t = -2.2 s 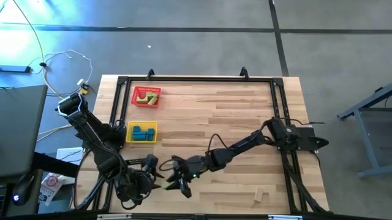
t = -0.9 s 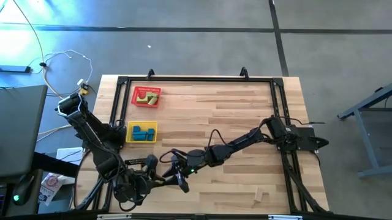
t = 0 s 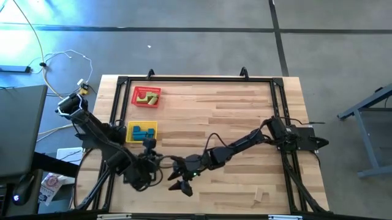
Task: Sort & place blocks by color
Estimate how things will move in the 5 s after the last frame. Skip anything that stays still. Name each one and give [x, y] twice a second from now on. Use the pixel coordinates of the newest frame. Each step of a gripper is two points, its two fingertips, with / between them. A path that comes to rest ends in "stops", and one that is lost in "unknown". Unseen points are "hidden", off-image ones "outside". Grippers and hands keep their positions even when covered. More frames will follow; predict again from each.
robot's left gripper: [163, 156]/[163, 158] [157, 127]/[157, 128] [147, 102]/[148, 103] [144, 94]/[145, 96] [143, 90]/[146, 93] [147, 95]/[151, 100] [154, 102]/[158, 107] [157, 107]/[160, 112] stops
robot's right gripper: [169, 189]/[168, 181] [174, 199]/[173, 191] [177, 201]/[176, 193] [182, 199]/[182, 191] [199, 188]/[202, 180] [212, 184]/[216, 176] [231, 182]/[238, 178] [246, 189]/[255, 187] [254, 197]/[262, 196] [255, 199]/[264, 198] [253, 200]/[261, 199]

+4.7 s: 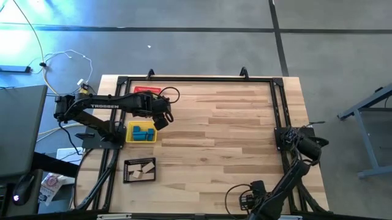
robot's right gripper: [255, 199]/[263, 198] [254, 199]/[263, 198] [257, 197]/[260, 197] [255, 199]/[257, 198] [252, 199]/[253, 198] [251, 195]/[252, 194] [252, 183]/[253, 182] [257, 186]/[257, 184] [259, 188]/[256, 182] [259, 195]/[254, 186] [262, 192]/[259, 184]

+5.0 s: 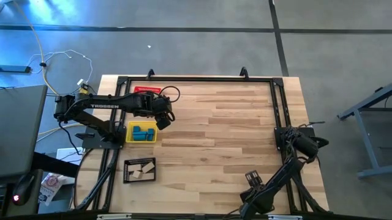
plain wooden block: hidden hidden hidden [209, 161] [198, 151] [192, 147] [191, 149] [190, 150] [187, 151] [183, 150] [178, 149]
robot's left gripper: [160, 108]/[163, 113] [162, 114]/[165, 120] [167, 131]/[170, 136] [181, 138]/[184, 143] [185, 139]/[188, 143] [187, 139]/[187, 145] [185, 149]/[183, 156] [186, 149]/[183, 156] [184, 149]/[182, 156] stops
robot's right gripper: [262, 192]/[259, 184] [260, 190]/[259, 187] [233, 182]/[233, 179] [212, 164]/[213, 161] [200, 150]/[200, 147] [195, 150]/[195, 147] [196, 153]/[196, 150] [189, 157]/[189, 153] [189, 156]/[189, 153] [187, 153]/[188, 150] [184, 155]/[185, 152]

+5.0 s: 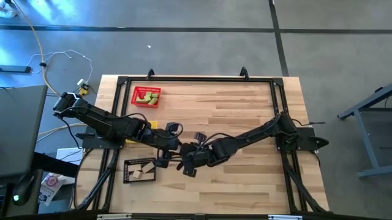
plain wooden block: [178, 149] [178, 149] hidden hidden hidden hidden hidden hidden hidden [135, 167] [135, 167]
robot's left gripper: [184, 146]/[182, 153] [183, 148]/[181, 152] [167, 153]/[166, 158] [146, 164]/[145, 168] [135, 163]/[134, 169] [136, 161]/[135, 170] [156, 165]/[152, 174] [153, 150]/[148, 160] [151, 153]/[146, 161] [148, 146]/[144, 154] [142, 139]/[138, 148]
robot's right gripper: [184, 155]/[185, 152] [184, 155]/[185, 151] [185, 164]/[188, 154] [186, 164]/[188, 155] [186, 165]/[188, 155] [187, 164]/[189, 154] [199, 152]/[201, 142] [214, 130]/[218, 121] [228, 134]/[232, 125] [235, 129]/[239, 120] [249, 127]/[250, 119]

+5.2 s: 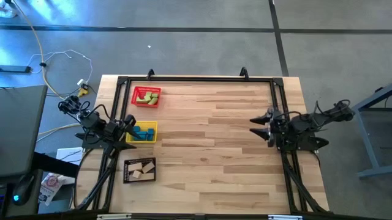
robot's left gripper: [142, 139]/[137, 148] [147, 144]/[142, 152] [151, 138]/[149, 143] [153, 130]/[152, 134] stops

